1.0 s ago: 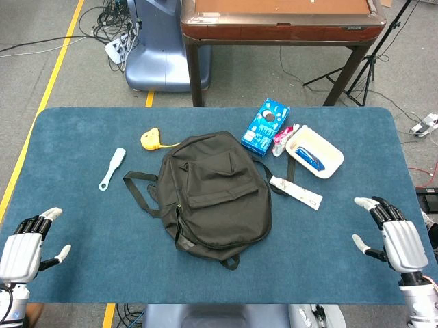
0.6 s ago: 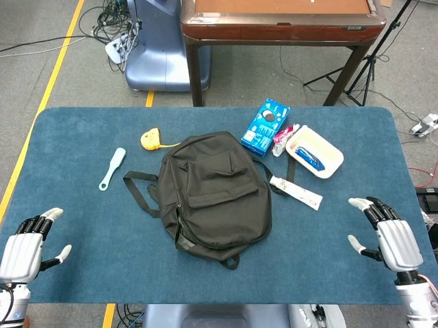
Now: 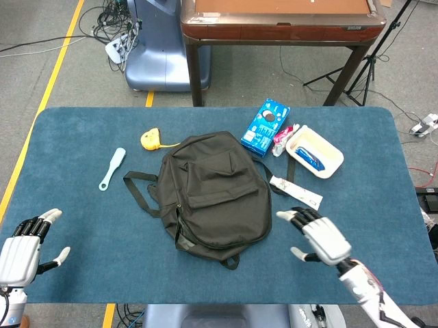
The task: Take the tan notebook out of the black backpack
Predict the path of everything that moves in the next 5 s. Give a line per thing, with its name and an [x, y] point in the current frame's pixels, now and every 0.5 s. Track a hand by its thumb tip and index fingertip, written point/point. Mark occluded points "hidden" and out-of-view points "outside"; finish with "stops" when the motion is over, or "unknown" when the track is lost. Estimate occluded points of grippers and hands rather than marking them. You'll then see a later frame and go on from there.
left robot hand: [69, 248]/[61, 211] [69, 250]/[62, 212] [67, 250]/[60, 213] [71, 247]/[66, 210] [100, 247]/[100, 217] [146, 253]/[153, 234] [184, 258]/[194, 243] [194, 241]/[203, 222] [206, 234]/[215, 217] [215, 230]/[223, 212] [206, 229]/[221, 210]
right robot hand: [292, 249]/[276, 214] [245, 252]/[224, 218] [223, 249]/[200, 215] [217, 231]/[205, 209] [201, 213]/[194, 195] [184, 198]/[179, 180] [183, 191]/[177, 171] [190, 181]/[185, 164] [190, 181]/[186, 164] [191, 182]/[187, 164] [193, 182]/[191, 164]

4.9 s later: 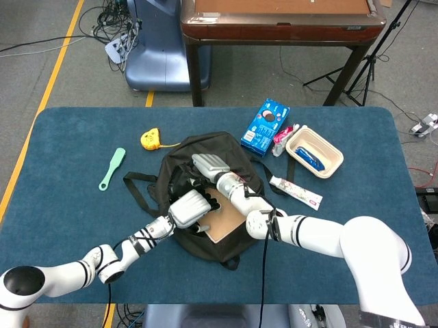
tan notebook: [214, 210] [214, 210] [215, 210] [217, 210] [219, 210] [220, 211] [216, 217] [181, 212] [138, 202] [142, 180] [170, 184]
left robot hand: [209, 228]/[220, 210] [197, 233]/[224, 210] [198, 234]/[225, 212] [204, 232]/[229, 210] [209, 230]/[226, 213] [211, 231]/[217, 222] [203, 228]/[204, 218] [174, 218]/[171, 208] [141, 204]/[137, 194] [147, 178]/[142, 170] [172, 189]/[174, 173]
right robot hand: [193, 182]/[190, 164] [195, 184]/[192, 166] [198, 184]/[195, 166] [199, 183]/[196, 166] [202, 182]/[198, 165] [204, 181]/[201, 164] [207, 184]/[204, 167] [210, 197]/[203, 179] [222, 227]/[205, 187] [260, 225]/[246, 177] [293, 220]/[287, 169]

